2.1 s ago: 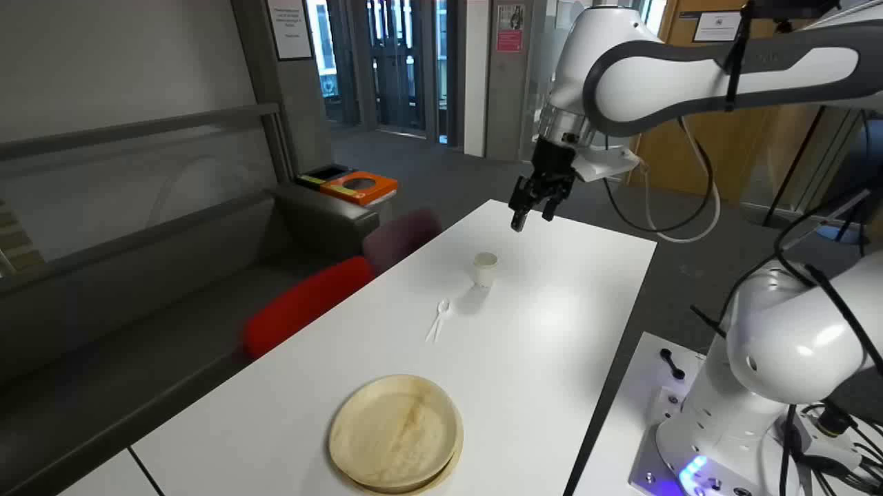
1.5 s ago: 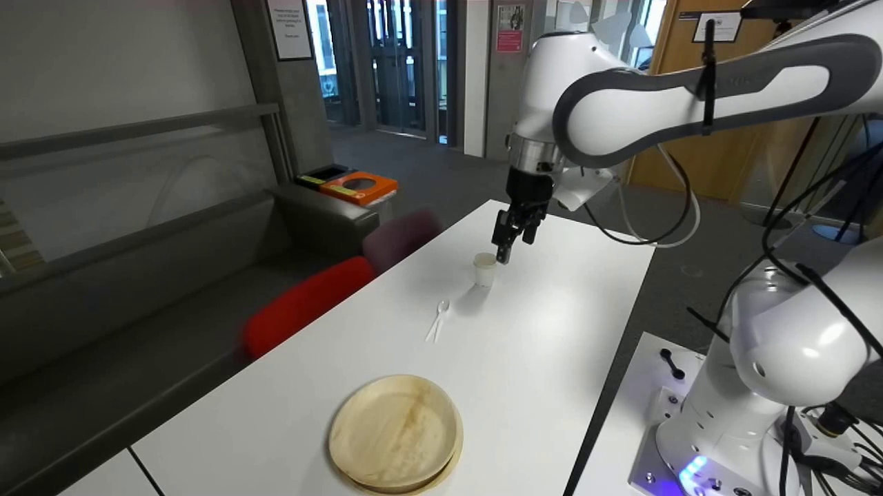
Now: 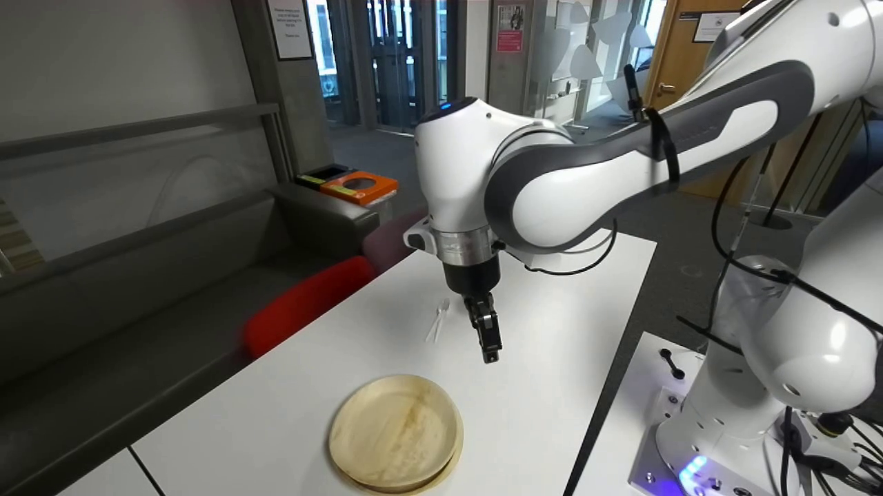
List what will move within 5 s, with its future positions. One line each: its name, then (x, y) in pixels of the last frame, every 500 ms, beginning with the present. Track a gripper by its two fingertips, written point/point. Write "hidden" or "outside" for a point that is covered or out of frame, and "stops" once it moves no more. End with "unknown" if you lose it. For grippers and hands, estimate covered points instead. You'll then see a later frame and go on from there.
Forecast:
gripper: (474, 318)/(488, 357) (464, 320)/(484, 358) (427, 348)/(462, 380) (408, 392)/(456, 408) (407, 429)/(463, 433) (404, 428)/(460, 432) (358, 442)/(412, 443) outside outside outside outside

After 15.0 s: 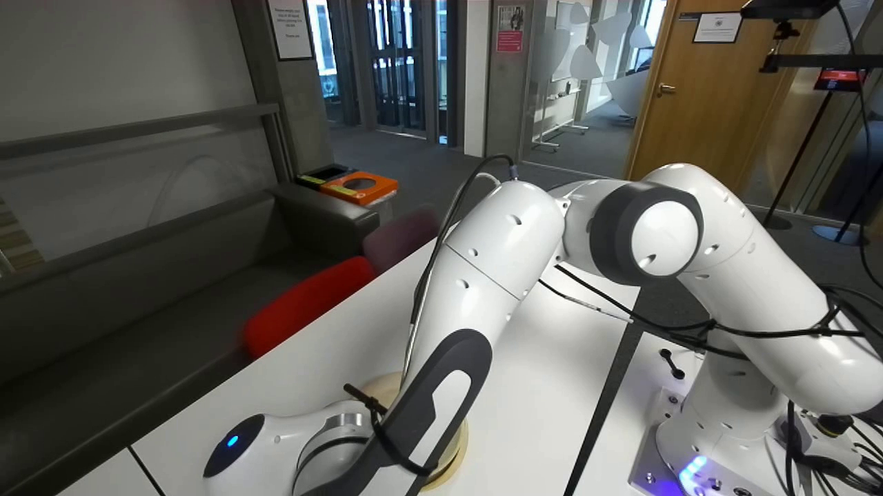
gripper: outside outside outside outside outside outside outside outside outside (289, 476)/(290, 476) (300, 332)/(300, 332)

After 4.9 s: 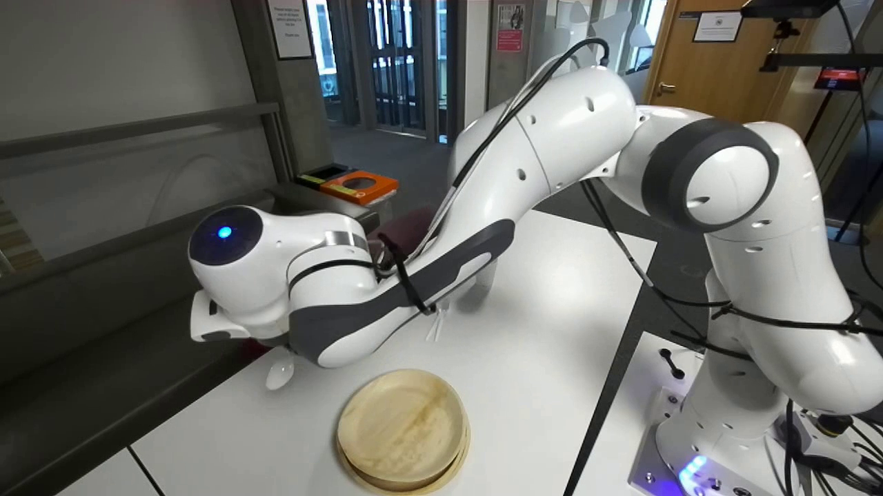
white plastic spoon: (304, 347) (342, 269) hidden hidden (433, 215) (417, 240) (406, 265) (404, 286) (402, 307) (403, 311) (404, 304)
gripper: (295, 348)/(295, 348) (339, 257)/(340, 257) (383, 202)/(384, 202) (417, 184)/(417, 184) (428, 197)/(429, 197) (410, 229)/(410, 229) (401, 260)/(401, 260) (401, 283)/(401, 283) (398, 308)/(398, 308) (401, 319)/(401, 319) (395, 305)/(395, 305)

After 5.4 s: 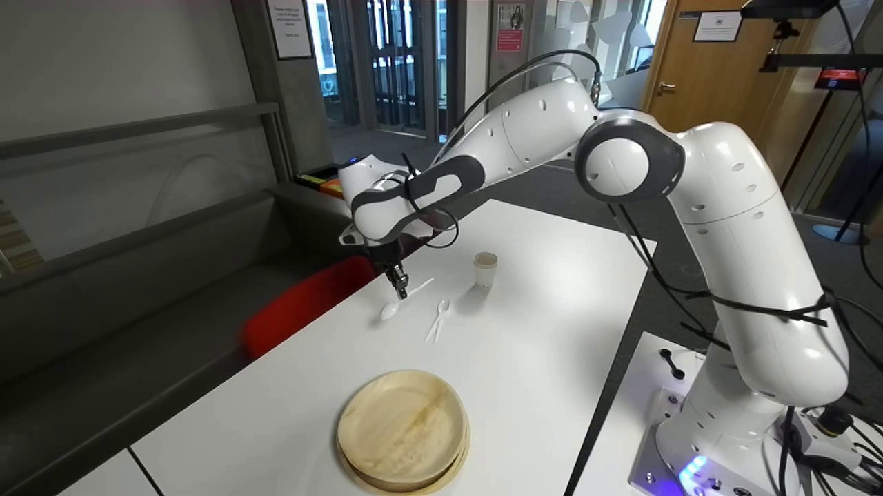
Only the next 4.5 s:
white plastic spoon: (406, 299) (398, 304) (396, 312) (399, 322) (401, 329) (405, 334) stops
gripper: (403, 297)/(404, 297) (397, 298)/(397, 298) (395, 309)/(395, 309) (401, 318)/(401, 318) (402, 326)/(402, 326) (402, 327)/(405, 328) (393, 324)/(412, 327) (381, 328)/(410, 333) (390, 334)/(419, 336) (393, 340)/(422, 342)

